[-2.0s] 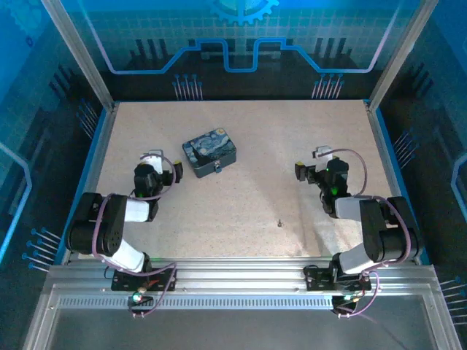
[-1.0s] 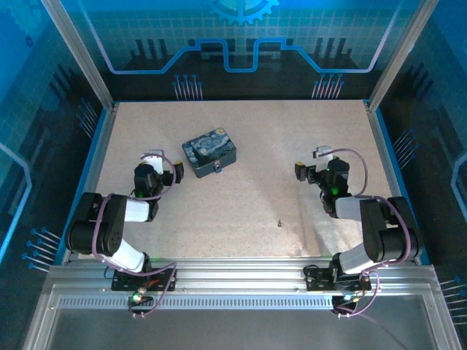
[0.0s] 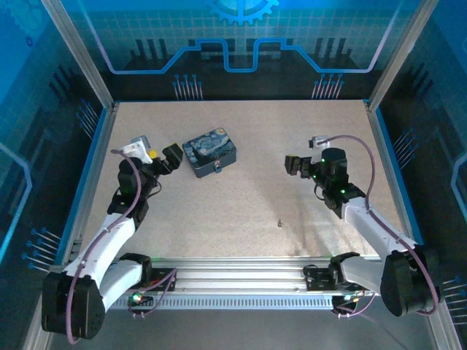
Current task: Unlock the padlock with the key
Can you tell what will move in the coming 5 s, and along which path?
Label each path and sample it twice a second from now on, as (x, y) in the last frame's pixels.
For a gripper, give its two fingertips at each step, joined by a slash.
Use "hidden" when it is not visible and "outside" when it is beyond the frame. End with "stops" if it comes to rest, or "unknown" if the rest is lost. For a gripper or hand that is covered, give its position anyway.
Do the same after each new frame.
small metal key: (279, 223) (279, 223) hidden hidden hidden hidden hidden hidden hidden (268, 206) (261, 200)
robot's left gripper: (156, 151)/(176, 144) (194, 173)/(212, 167) (214, 194)/(233, 190) (218, 193)/(236, 189) (217, 193)/(236, 189) (217, 193)/(236, 189) (217, 193)/(236, 189) (217, 193)/(235, 189) (217, 194)/(235, 188) (228, 195)/(240, 189) (242, 194)/(251, 192)
robot's right gripper: (290, 156)/(315, 154) (271, 178)/(295, 174) (276, 211)/(297, 207) (276, 222)/(289, 219) (277, 224)/(287, 223) (278, 226)/(285, 225) (281, 225)/(285, 225) (283, 224)/(283, 224) (279, 222)/(280, 222) (269, 208)/(269, 208) (262, 202)/(262, 201)

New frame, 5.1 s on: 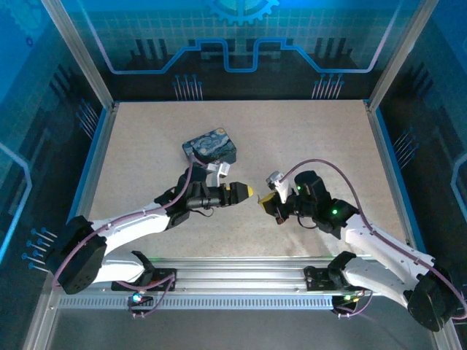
small metal key: (259, 199) (254, 199) (252, 199) (252, 198) (251, 197) (250, 195) (248, 193) (247, 193) (250, 193) (258, 194) (267, 198)
robot's left gripper: (244, 195)/(252, 192) (248, 195)/(255, 194) (252, 195)/(254, 195) (251, 191)/(251, 191) (249, 190)/(249, 190) (249, 188)/(249, 188) (249, 188)/(249, 188) (247, 187)/(247, 187) (243, 186)/(246, 186) (227, 178)/(242, 180) (216, 152)/(238, 152)
robot's right gripper: (261, 202)/(262, 202) (257, 202)/(257, 202) (255, 202)/(255, 202) (255, 201)/(259, 196) (255, 196)/(259, 190) (249, 200)/(252, 196) (250, 195)/(251, 194) (250, 193)/(250, 193) (253, 192)/(253, 192) (261, 197)/(261, 197) (270, 200)/(270, 200)

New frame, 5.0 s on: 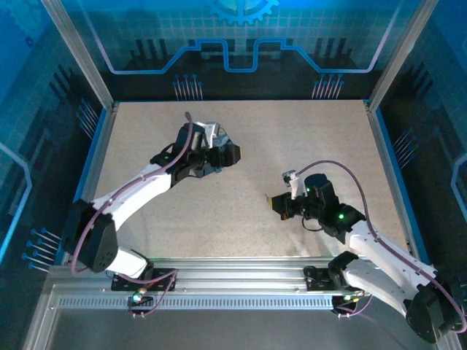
small metal key: (267, 198) (274, 203) (276, 206) (276, 207) (276, 208) (276, 208) (270, 207) (264, 204) (255, 197) (244, 183) (244, 183)
blue Starry Night tin box: (209, 152) (209, 152) (209, 152) (213, 156) (222, 165) (231, 174) (232, 179) (231, 183) stops
small blue padlock: (218, 169) (218, 169) (218, 169) (220, 173) (225, 184) (230, 194) hidden hidden hidden (223, 205) hidden
robot's left gripper: (216, 152)/(238, 152) (226, 142)/(247, 144) (229, 146)/(249, 147) (229, 148)/(249, 150) (238, 160)/(258, 165) (249, 177)/(267, 184) (248, 188)/(264, 195) (240, 190)/(258, 198) (213, 204)/(233, 209) (213, 210)/(231, 214) (213, 206)/(230, 208)
robot's right gripper: (270, 200)/(270, 200) (277, 207)/(278, 207) (278, 208)/(278, 208) (278, 209)/(279, 209) (278, 209)/(279, 209) (278, 210)/(279, 210) (278, 210)/(278, 210) (271, 209)/(271, 209) (257, 198)/(257, 198) (246, 186)/(246, 186) (245, 185)/(245, 185)

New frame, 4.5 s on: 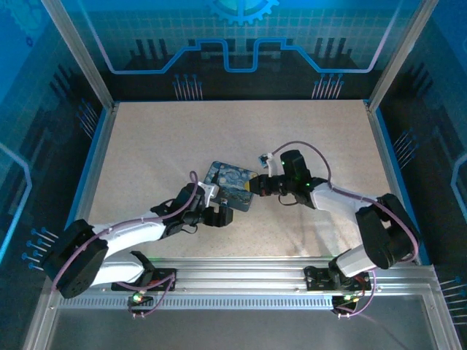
small metal key: (244, 183) (244, 183) (243, 182) (243, 182) (242, 182) (242, 182) (244, 182) (250, 189) (248, 208) (244, 209) (242, 207)
small blue padlock: (223, 205) hidden hidden hidden hidden hidden hidden hidden (239, 202) stops
robot's left gripper: (213, 210)/(231, 214) (213, 206)/(230, 208) (216, 206)/(230, 207) (220, 202)/(232, 203) (223, 200)/(232, 202) (226, 202)/(232, 202) (227, 202)/(232, 202) (230, 203)/(235, 203) (235, 204)/(239, 203) (236, 206)/(240, 205) (236, 207)/(240, 206)
robot's right gripper: (246, 186)/(246, 186) (245, 185)/(245, 185) (245, 186)/(245, 186) (244, 185)/(245, 185) (244, 185)/(245, 185) (244, 185)/(244, 185) (245, 184)/(245, 184) (253, 192)/(253, 192) (249, 213)/(250, 213) stops

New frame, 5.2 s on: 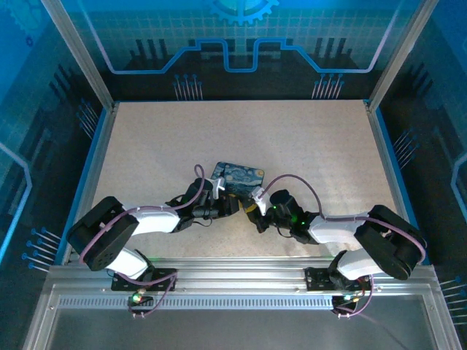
small metal key: (242, 206) (242, 206) (242, 206) (242, 205) (243, 202) (243, 199) (243, 196) (245, 199) (249, 206) (251, 209) (249, 210)
small blue padlock: (240, 203) (240, 203) (240, 203) (241, 202) (241, 198) (241, 196) (241, 194) (243, 197) (247, 203) (247, 206) (247, 207)
robot's right gripper: (247, 211)/(247, 211) (246, 212)/(247, 212) (246, 212)/(246, 211) (246, 209)/(246, 209) (247, 206)/(247, 205) (247, 203)/(247, 203) (246, 200)/(247, 200) (249, 205)/(250, 205) (251, 208)/(251, 208) (252, 210)/(253, 210) (250, 212)/(251, 212)

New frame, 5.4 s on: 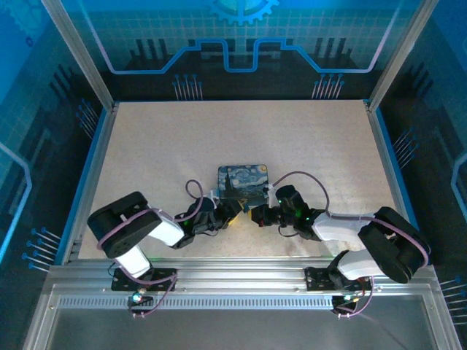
robot's left gripper: (237, 214)/(242, 207) (243, 210)/(246, 206) (245, 207)/(246, 205) (244, 207)/(244, 206) stops
robot's right gripper: (250, 213)/(250, 213) (251, 213)/(251, 214) (251, 213)/(251, 213) (251, 210)/(257, 210) (253, 212)/(265, 201) (247, 223)/(254, 205) (244, 222)/(250, 208) (245, 220)/(250, 209) (246, 215)/(249, 210) (247, 212)/(248, 212) (249, 210)/(249, 210)

